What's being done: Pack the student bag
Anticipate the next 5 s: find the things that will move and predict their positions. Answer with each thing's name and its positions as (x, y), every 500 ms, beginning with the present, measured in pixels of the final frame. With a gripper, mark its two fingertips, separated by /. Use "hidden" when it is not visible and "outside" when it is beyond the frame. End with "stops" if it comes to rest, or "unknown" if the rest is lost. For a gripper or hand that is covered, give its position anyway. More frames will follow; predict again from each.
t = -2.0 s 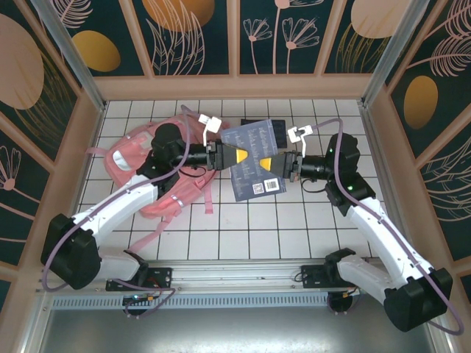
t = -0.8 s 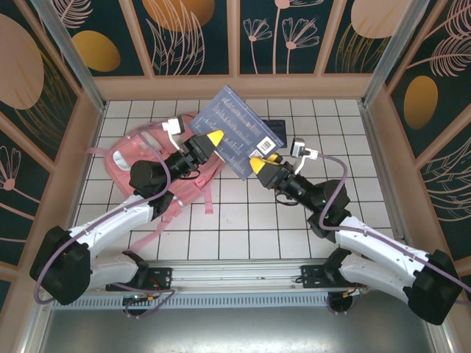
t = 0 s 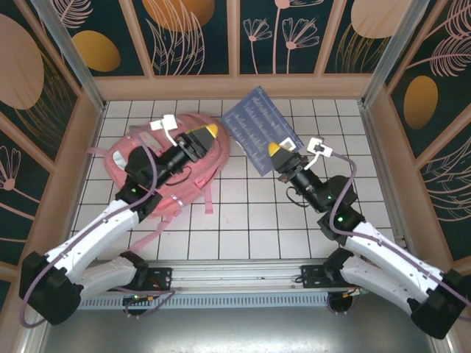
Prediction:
pink backpack: (168, 165) (168, 165) (168, 165) (168, 165) (169, 165) (184, 161) (219, 154) (224, 165) (226, 169) (224, 166) (223, 164)
dark blue book: (261, 132) (278, 150) (283, 152) (284, 152) (283, 154) (290, 144) (303, 130) (296, 152) (281, 170) hidden hidden
dark blue book: hidden (263, 134) (263, 134) (263, 134) (263, 134) (266, 134) (277, 135) stops
robot's left gripper: (207, 127)/(215, 126) (186, 127)/(195, 116) (189, 138)/(198, 126) (195, 134)/(200, 127) (197, 134)/(201, 129) (203, 128)/(203, 128) (216, 126)/(216, 126) (214, 137)/(214, 137) (215, 130)/(215, 130) (218, 126)/(218, 126) (216, 125)/(216, 125)
robot's right gripper: (272, 144)/(273, 144) (284, 160)/(286, 160) (292, 158)/(293, 159) (291, 158)/(293, 159) (289, 160)/(290, 160) (292, 155)/(294, 156) (309, 138)/(311, 138) (288, 154)/(290, 154) (295, 171)/(297, 171) (247, 179)/(248, 180) (215, 164)/(233, 172)

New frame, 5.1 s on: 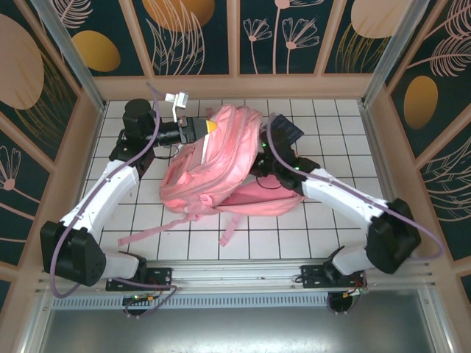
pink backpack: (223, 164) (213, 153) (199, 138) (188, 151) stops
dark blue book: (278, 136) (278, 136) (278, 136) (276, 137) (274, 147) (273, 165) (272, 184) (271, 195) (269, 193) (267, 189) (269, 187)
robot's left gripper: (215, 125)/(215, 125) (183, 117)/(184, 117) (173, 107)/(174, 107) (163, 109)/(173, 104) (184, 102)/(198, 100) (231, 130)/(244, 130) (248, 169)/(260, 170) (250, 177)/(262, 177) (254, 183)/(266, 182) stops
robot's right gripper: (221, 156)/(240, 163) (272, 134)/(294, 142) (289, 123)/(304, 133) (278, 132)/(278, 132) (274, 150)/(274, 150) (272, 197)/(273, 197) (286, 190)/(296, 200) (282, 197)/(289, 207) (276, 195)/(284, 203) (276, 185)/(283, 194) (276, 187)/(281, 197)

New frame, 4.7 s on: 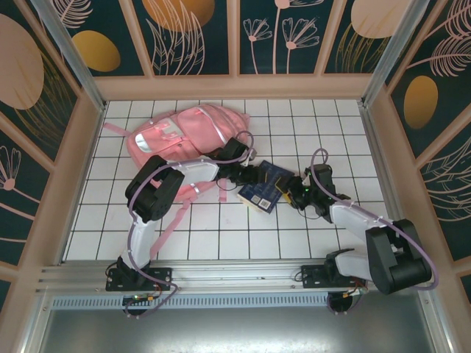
dark blue book: (266, 187) (271, 186) (278, 180) (282, 163) (274, 159) (266, 155) (254, 134) (251, 124) (251, 124) (286, 132) (297, 146)
robot's left gripper: (255, 183)/(265, 182) (261, 185)/(270, 184) (260, 186)/(269, 185) (249, 143)/(259, 143) (252, 140)/(258, 145) (253, 153)/(253, 154) (240, 135)/(240, 135) (240, 129)/(239, 129) (240, 130)/(240, 130) (205, 130)/(213, 120) (206, 124)/(215, 114)
robot's right gripper: (276, 185)/(282, 194) (272, 186)/(277, 195) (275, 188)/(276, 190) (281, 159)/(282, 160) (264, 165)/(264, 164) (264, 165)/(264, 164) (272, 164)/(276, 161) (271, 143)/(271, 142) (265, 135)/(265, 135) (291, 137)/(293, 138) (302, 153)/(304, 154)

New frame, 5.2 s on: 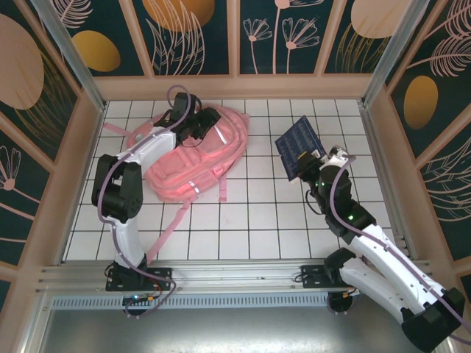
pink backpack: (188, 152) (188, 152) (194, 153) (210, 154) (226, 154) (237, 155) (240, 157) (241, 158) (242, 162) (239, 174) (236, 182)
dark blue book: (300, 148) (301, 152) (308, 144) (294, 155) (281, 167) (273, 174) hidden hidden hidden hidden hidden
robot's left gripper: (210, 127)/(217, 118) (219, 121)/(220, 120) (221, 119)/(222, 118) (231, 119)/(231, 119) (225, 117)/(225, 117) (226, 112)/(226, 112) (228, 114)/(228, 113) (228, 116)/(228, 116) (229, 120)/(229, 120) (243, 144)/(246, 143) (210, 169)/(213, 168)
robot's right gripper: (305, 154)/(307, 155) (306, 157)/(307, 158) (312, 149)/(314, 150) (321, 132)/(323, 133) (298, 155)/(300, 155) (270, 168)/(271, 169) (233, 164)/(237, 167) (237, 148)/(248, 157) (307, 137)/(322, 146) (308, 183)/(312, 188) (291, 191)/(293, 194)

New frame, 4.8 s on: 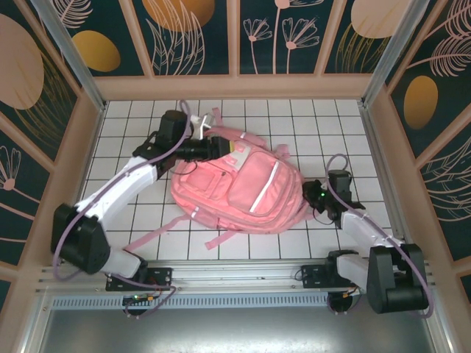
pink backpack: (238, 182) (233, 183) (235, 179) (232, 156) (232, 156) (229, 156) (215, 156) (205, 157) (203, 157) stops
robot's left gripper: (226, 151)/(234, 148) (195, 197)/(196, 197) (196, 194)/(197, 193) (206, 118)/(209, 117) (197, 134)/(201, 132) (202, 144)/(206, 143) (202, 149)/(210, 147) (188, 159)/(205, 154) (174, 168)/(189, 156) (178, 173)/(184, 168) (179, 151)/(180, 150)
robot's right gripper: (300, 189)/(303, 192) (291, 190)/(293, 192) (287, 191)/(290, 192) (243, 208)/(254, 207) (268, 181)/(274, 180) (264, 183)/(265, 183) (230, 174)/(235, 174) (248, 164)/(253, 164) (253, 162)/(258, 162) (258, 162)/(263, 163) (259, 164)/(262, 164)

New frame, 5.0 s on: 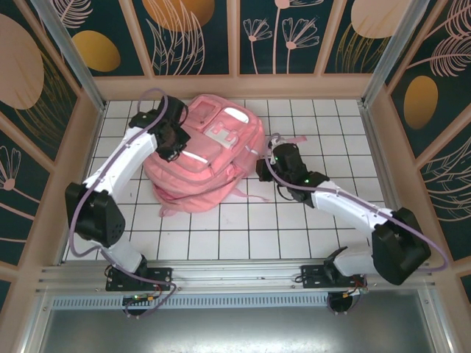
robot's left gripper: (179, 150)/(180, 149) (184, 129)/(185, 129) (187, 126)/(187, 125) (189, 124)/(190, 123) (191, 124)/(191, 123) (192, 125)/(192, 125) (193, 125)/(193, 125) stops
robot's right gripper: (259, 164)/(262, 164) (244, 177)/(245, 176) (242, 177)/(248, 172) (235, 183)/(239, 179) (232, 179)/(234, 176) (230, 179)/(231, 179) (239, 183)/(239, 183) (236, 180)/(243, 175) (231, 175)/(232, 175) (233, 181)/(233, 181) (232, 182)/(233, 181)

